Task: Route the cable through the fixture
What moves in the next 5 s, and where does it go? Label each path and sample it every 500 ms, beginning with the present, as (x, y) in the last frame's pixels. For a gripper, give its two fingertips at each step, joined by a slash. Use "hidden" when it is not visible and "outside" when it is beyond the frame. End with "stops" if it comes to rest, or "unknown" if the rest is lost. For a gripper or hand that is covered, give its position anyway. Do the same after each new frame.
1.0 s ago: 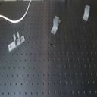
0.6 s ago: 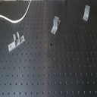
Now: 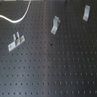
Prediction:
white cable: (18, 21) (25, 19) (60, 12) (88, 8) (88, 11) (87, 14) (88, 14) (89, 13) (90, 13) (90, 11) (91, 9)

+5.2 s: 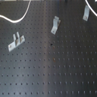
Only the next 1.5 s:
white cable: (91, 8) (89, 10) (88, 11) (87, 12)
robot gripper: (95, 1)/(95, 1) (95, 5)/(95, 4) (95, 8)/(95, 8) (95, 11)/(95, 11)

